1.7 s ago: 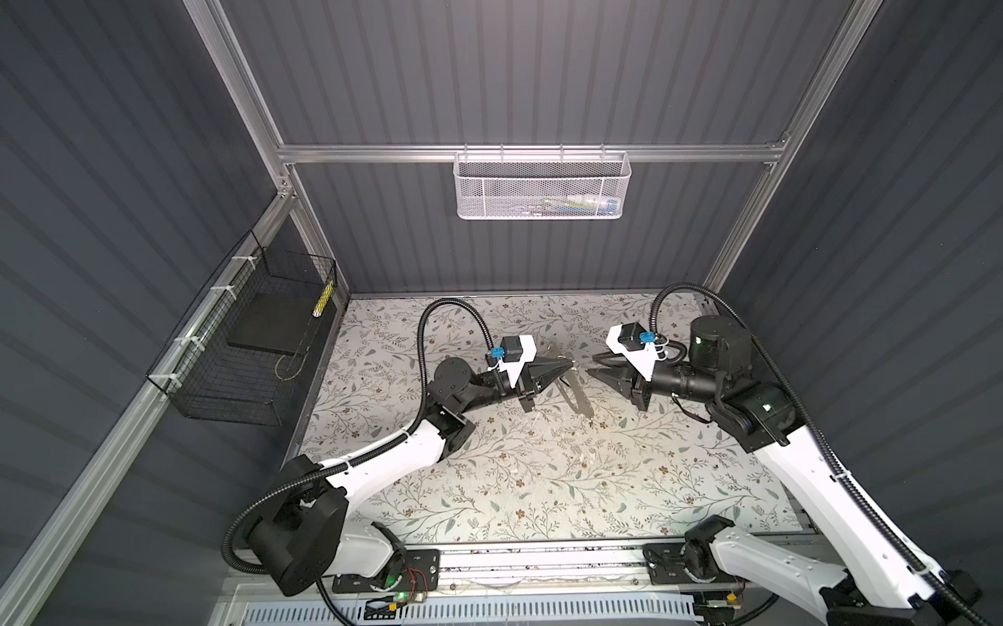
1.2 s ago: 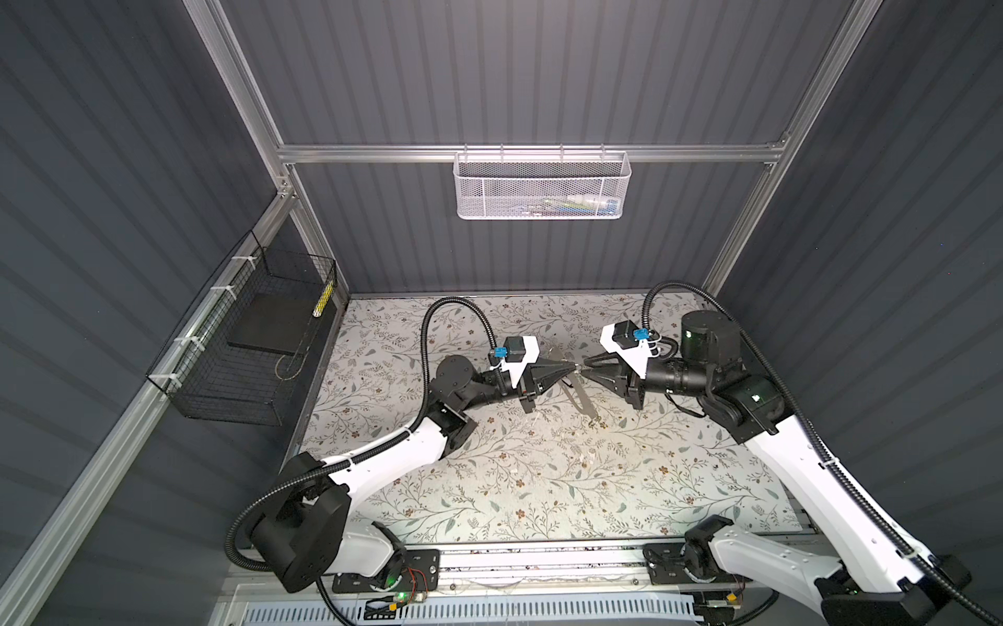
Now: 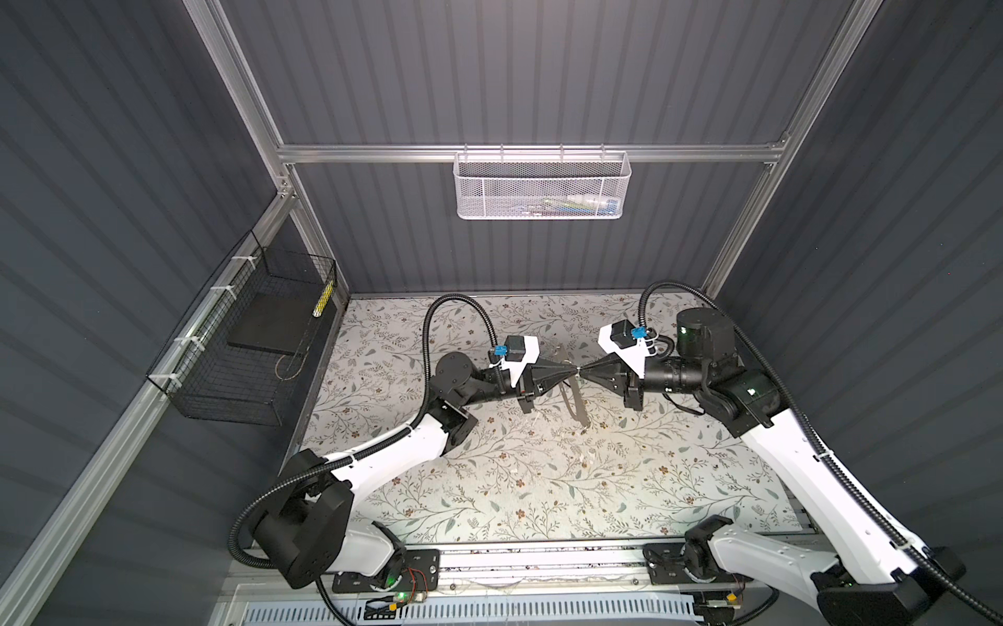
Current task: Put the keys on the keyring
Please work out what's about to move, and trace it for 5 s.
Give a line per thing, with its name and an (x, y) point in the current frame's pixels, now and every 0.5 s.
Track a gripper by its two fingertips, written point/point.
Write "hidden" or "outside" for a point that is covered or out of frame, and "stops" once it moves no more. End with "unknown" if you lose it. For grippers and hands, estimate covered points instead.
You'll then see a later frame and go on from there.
robot's left gripper: (577, 370)/(577, 370) (577, 368)/(578, 374) (576, 356)/(578, 371) (579, 377)/(579, 388) (583, 383)/(583, 391) (585, 388)/(585, 389) (585, 388)/(585, 388) (584, 375)/(584, 375) stops
robot's right gripper: (580, 374)/(580, 371) (579, 376)/(579, 376) (586, 385)/(586, 385) (589, 392)/(589, 391) (587, 394)/(587, 393) (587, 393)/(587, 393) (594, 392)/(599, 378) (591, 397)/(598, 381) (577, 394)/(580, 384) stops

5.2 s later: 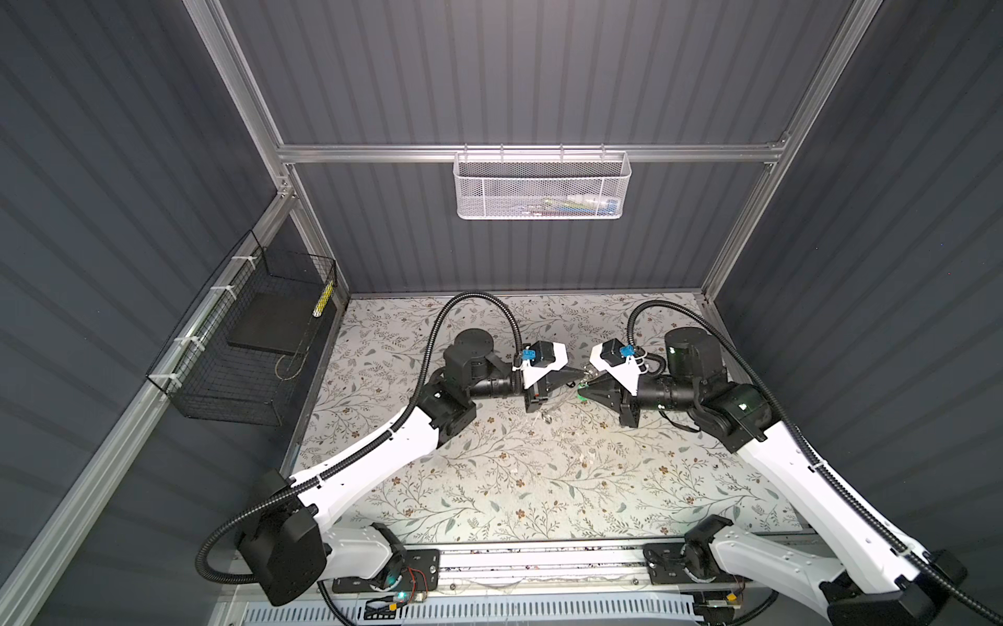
large flat metal keyring: (563, 396) (580, 413) (579, 411) (574, 412) (544, 418) (525, 425) (528, 434) (531, 436) (530, 435) (530, 435) hidden
key with green tag: (583, 390) (588, 390) (590, 390) (590, 390) (563, 404) (549, 423) (561, 443) (565, 453) stops
robot's left gripper: (584, 375)/(584, 375) (581, 384)/(581, 384) (576, 387)/(576, 387) (571, 375)/(573, 394) (516, 365)/(529, 384) (471, 360)/(493, 375) (473, 371)/(495, 384) (482, 382)/(502, 398) (474, 402)/(493, 413) (431, 392)/(453, 388) (431, 396)/(452, 391)
robot's right gripper: (580, 391)/(580, 390) (585, 393)/(585, 392) (591, 390)/(591, 389) (590, 392)/(590, 391) (571, 409)/(571, 408) (532, 417)/(532, 416) (553, 442)/(553, 441) (563, 448)/(567, 437) (553, 429)/(558, 417) (510, 451)/(515, 439) (510, 458)/(514, 449)

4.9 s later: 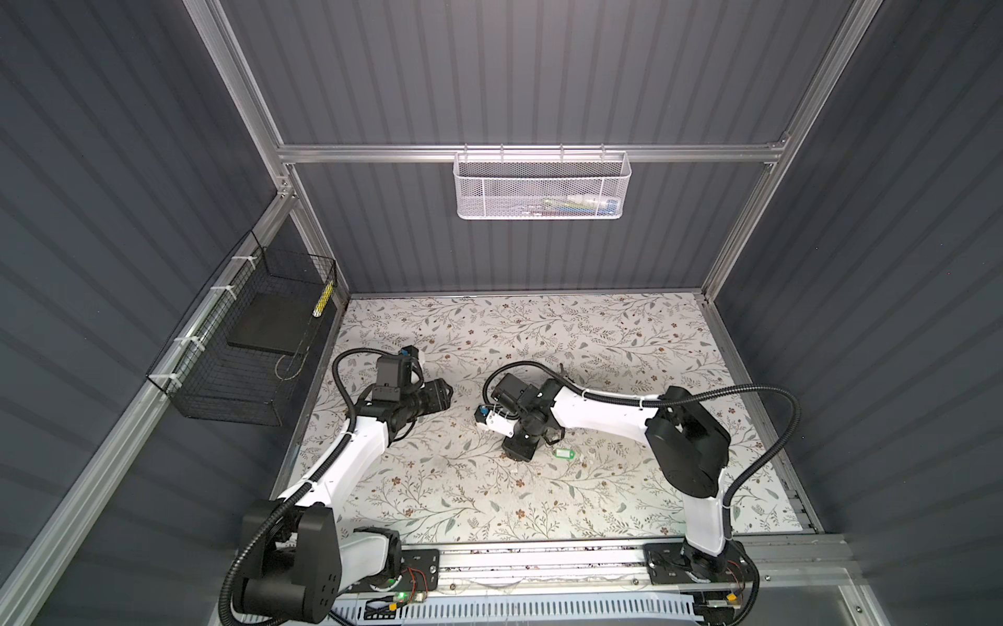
key with green tag: (564, 454) (564, 454) (564, 454) (563, 454) (539, 453) (532, 451) (551, 451) (534, 465) (520, 469) (537, 468) (534, 473)
robot's left gripper: (430, 396)/(452, 391) (433, 396)/(454, 391) (435, 395)/(455, 390) (436, 394)/(455, 390) (450, 381)/(462, 381) (486, 380)/(495, 393) (510, 401)/(513, 414) (535, 408)/(537, 420) (539, 413)/(539, 413) (548, 414)/(548, 414) (555, 415)/(555, 415)
robot's right gripper: (509, 458)/(514, 447) (514, 458)/(516, 453) (513, 458)/(516, 452) (513, 455)/(513, 455) (521, 424)/(521, 424) (539, 410)/(539, 410) (540, 413)/(540, 413) (542, 417)/(542, 417) (544, 416)/(544, 416) (568, 420)/(570, 407) (562, 420)/(563, 412)

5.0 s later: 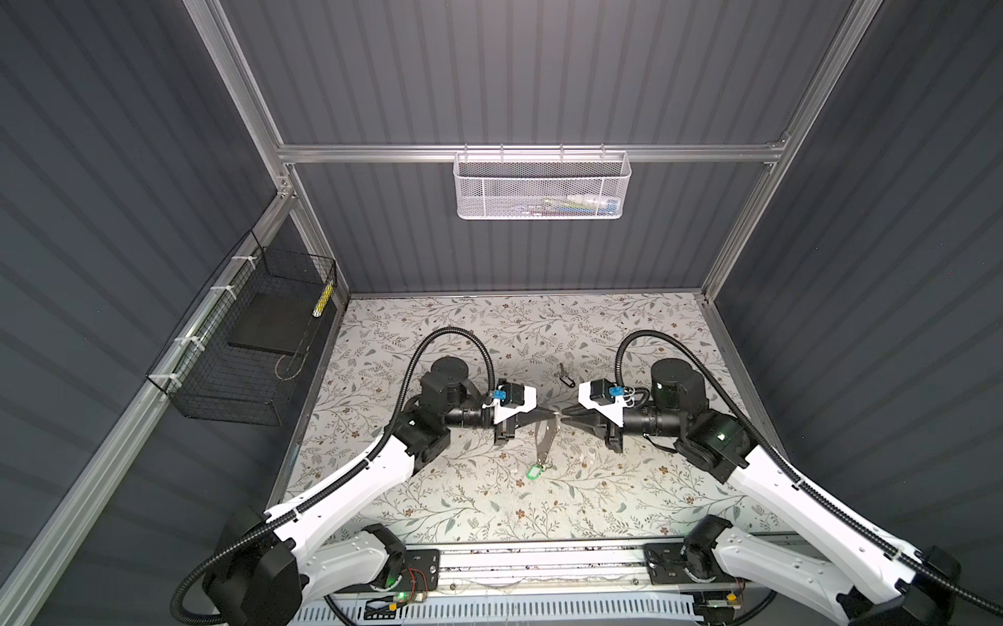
large flat metal keyring: (545, 438) (549, 439) (553, 438) (557, 436) (562, 436) (564, 437) (562, 436) (568, 435) stops
key with green tag: (534, 473) (538, 473) (542, 469) (549, 463) (556, 461) (559, 464) (554, 464) (559, 464) (567, 462) (565, 465) (559, 464)
robot's left gripper: (555, 415)/(555, 415) (556, 417)/(556, 417) (554, 412)/(555, 424) (551, 401)/(552, 416) (559, 407)/(560, 420) (562, 414)/(562, 419) (565, 413)/(565, 413) (572, 413)/(572, 413) (577, 415)/(577, 415) (577, 415)/(577, 415) (573, 409)/(574, 426)
robot's right gripper: (562, 420)/(563, 412) (560, 418)/(561, 414) (561, 417)/(561, 417) (568, 418)/(568, 418) (568, 419)/(568, 419) (568, 419)/(568, 419) (571, 421)/(572, 412) (581, 422)/(583, 414) (579, 419)/(581, 412) (579, 416)/(579, 415) (581, 420)/(582, 420)

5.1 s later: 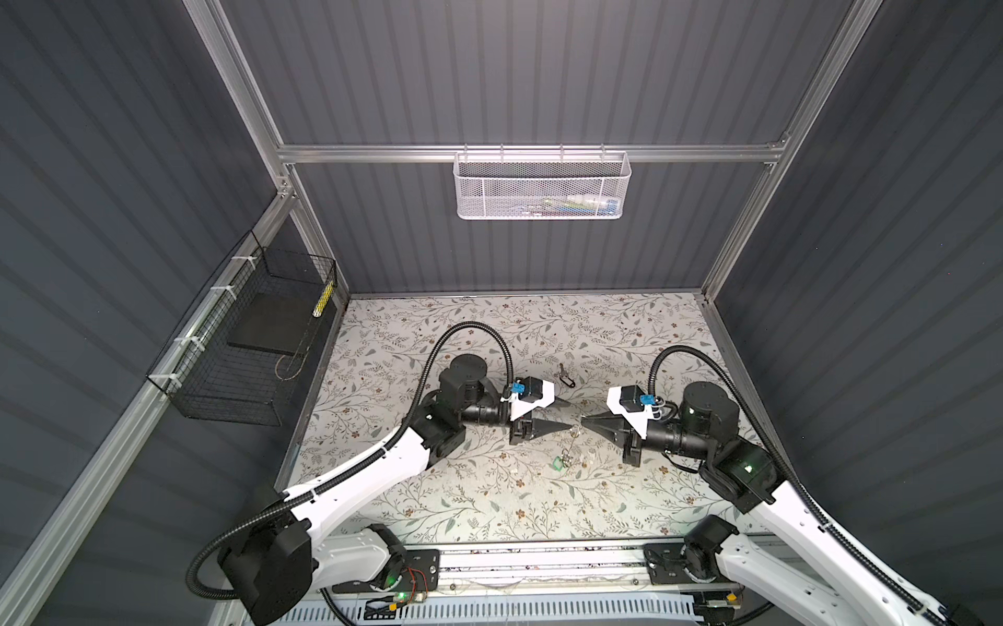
large flat metal keyring: (570, 440) (576, 434) (595, 424) stops
key with green tag: (558, 463) (564, 457) (585, 445) (588, 444) (587, 445) (588, 446) (586, 446) stops
robot's left gripper: (570, 406)/(570, 425) (562, 381)/(567, 400) (558, 360)/(570, 371) (548, 353)/(558, 355) (549, 362)/(558, 359) (555, 372)/(562, 369) (556, 371)/(562, 368) (558, 372)/(563, 370) (561, 372)/(561, 372) (563, 378)/(563, 378) (559, 386)/(559, 386)
robot's right gripper: (583, 420)/(583, 420) (587, 416)/(588, 415) (613, 405)/(613, 404) (613, 406)/(613, 405) stops

